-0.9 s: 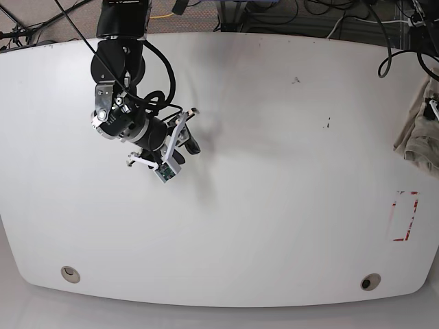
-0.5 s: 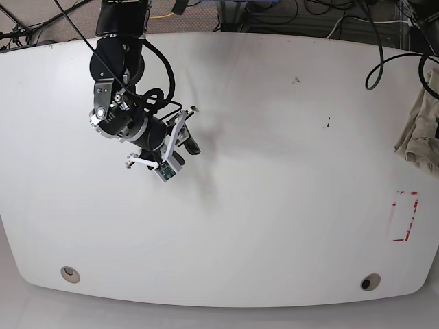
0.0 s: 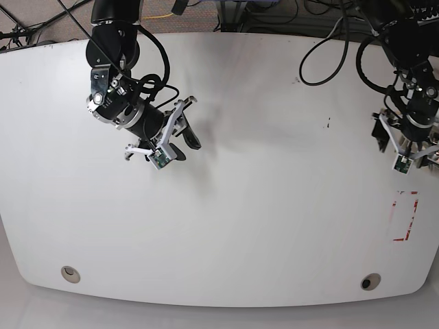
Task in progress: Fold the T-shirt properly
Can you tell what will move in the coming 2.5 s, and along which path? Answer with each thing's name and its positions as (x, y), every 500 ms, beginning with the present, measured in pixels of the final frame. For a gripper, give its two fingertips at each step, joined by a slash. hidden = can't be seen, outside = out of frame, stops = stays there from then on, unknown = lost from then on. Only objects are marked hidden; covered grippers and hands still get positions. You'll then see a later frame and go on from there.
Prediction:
robot's left gripper: (417, 171)/(386, 159) (362, 165)/(328, 157) (332, 89)/(297, 83) (327, 25)/(293, 18) outside outside
robot's right gripper: (196, 150)/(184, 159) (166, 143)/(154, 150) (137, 97)/(124, 101) (149, 24)/(136, 27) outside (163, 1)/(153, 1)

